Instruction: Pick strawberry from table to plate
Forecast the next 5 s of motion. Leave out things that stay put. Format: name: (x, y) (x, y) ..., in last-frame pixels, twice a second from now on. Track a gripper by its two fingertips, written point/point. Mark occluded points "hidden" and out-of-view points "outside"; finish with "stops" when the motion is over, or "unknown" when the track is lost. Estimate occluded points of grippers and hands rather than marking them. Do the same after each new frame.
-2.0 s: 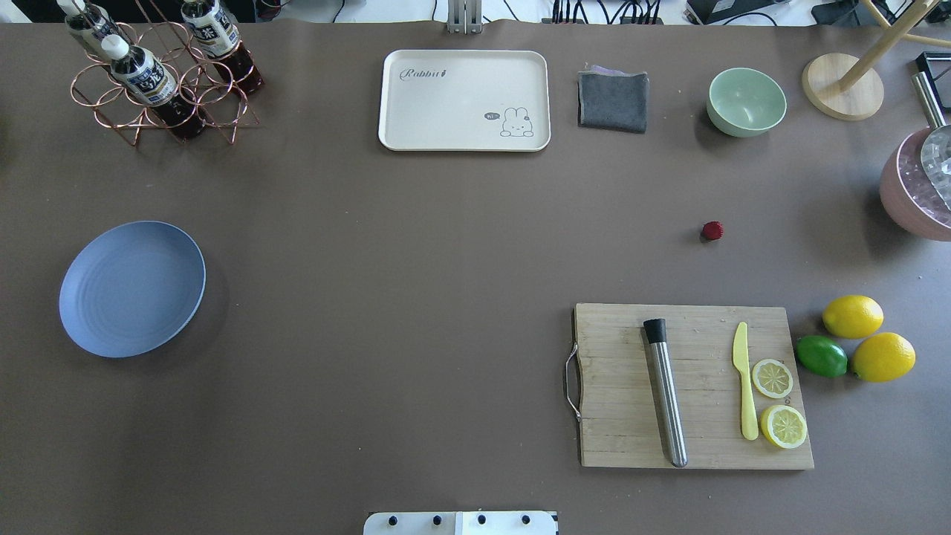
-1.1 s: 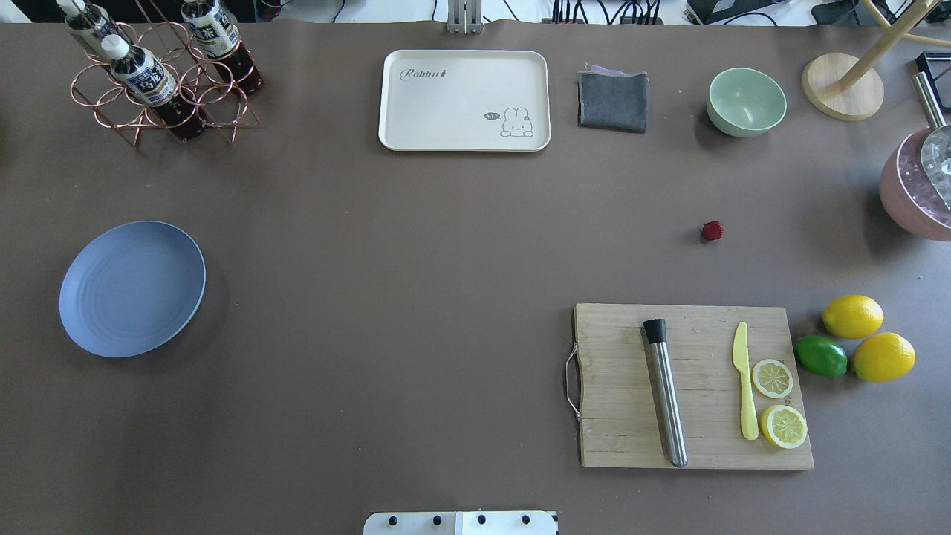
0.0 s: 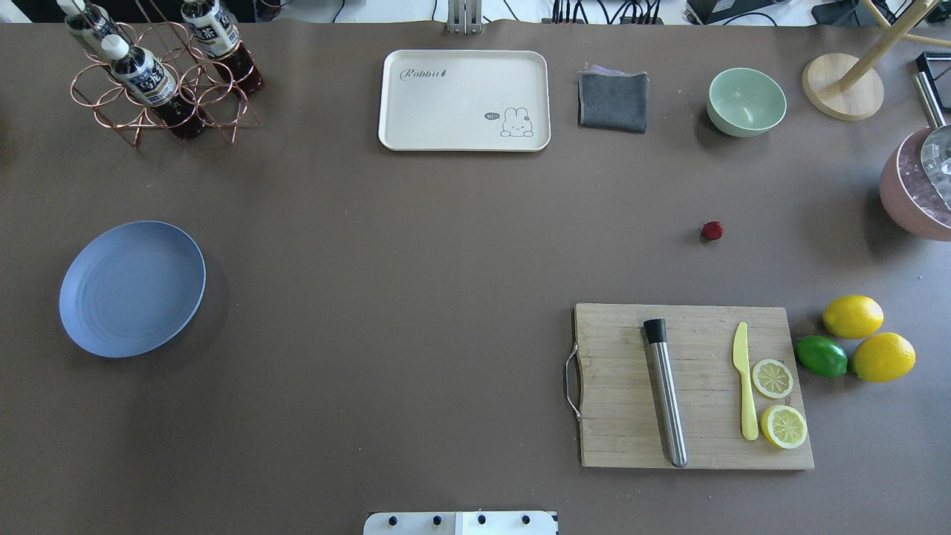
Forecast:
blue plate: (132, 288) (132, 288) (132, 288) (139, 284) (186, 253) (233, 223) (364, 210) (458, 235) (481, 250) stops
robot's left gripper: outside outside outside/(37, 253) (61, 274)/(97, 284) (100, 272)/(102, 273) (163, 224)/(164, 224) (300, 211)/(302, 210) (396, 235)/(398, 234) (410, 243)/(420, 242) (364, 235)/(411, 232) (355, 230)/(403, 228)
robot's right gripper: outside (947, 209)/outside (863, 211)/(916, 209) (852, 210)/(905, 208) (851, 208)/(904, 205) (850, 207)/(903, 205) (846, 207)/(898, 204) (811, 202)/(863, 202) (750, 196)/(803, 198) (700, 205)/(752, 207) (691, 222)/(741, 223)

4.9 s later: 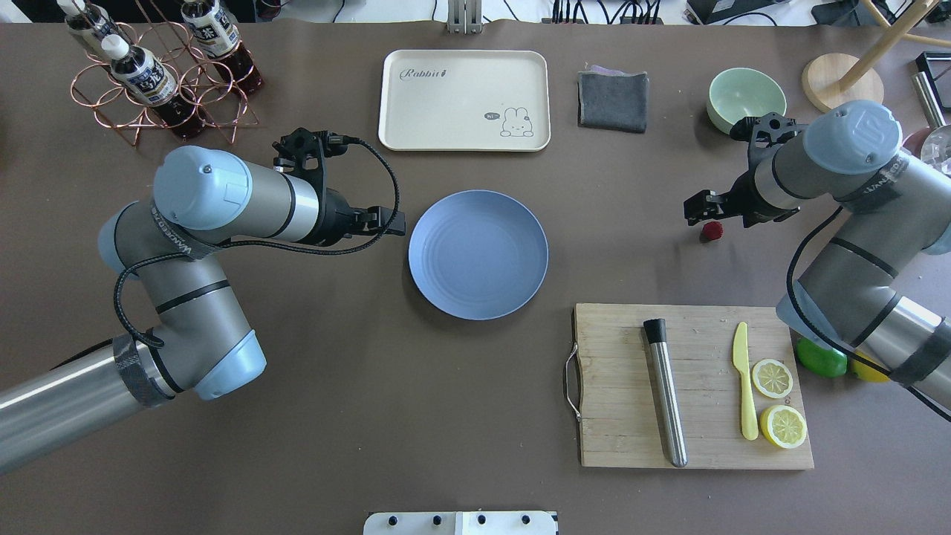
red strawberry: (712, 230) (712, 230) (688, 224) (613, 214) (524, 212) (490, 235) (478, 254) stops
robot's left gripper: (356, 231)/(405, 229) (353, 229)/(402, 226) (291, 208)/(339, 206) (82, 139)/(131, 143) outside outside outside outside stops
robot's right gripper: (690, 220)/(742, 221) (692, 223)/(735, 224) (684, 223)/(702, 225) (613, 198)/(633, 203) (516, 203)/(535, 210) (480, 232)/(498, 238) (469, 250)/(489, 256) (463, 216)/(514, 232) (586, 152)/(644, 160) (804, 136)/(866, 128) outside

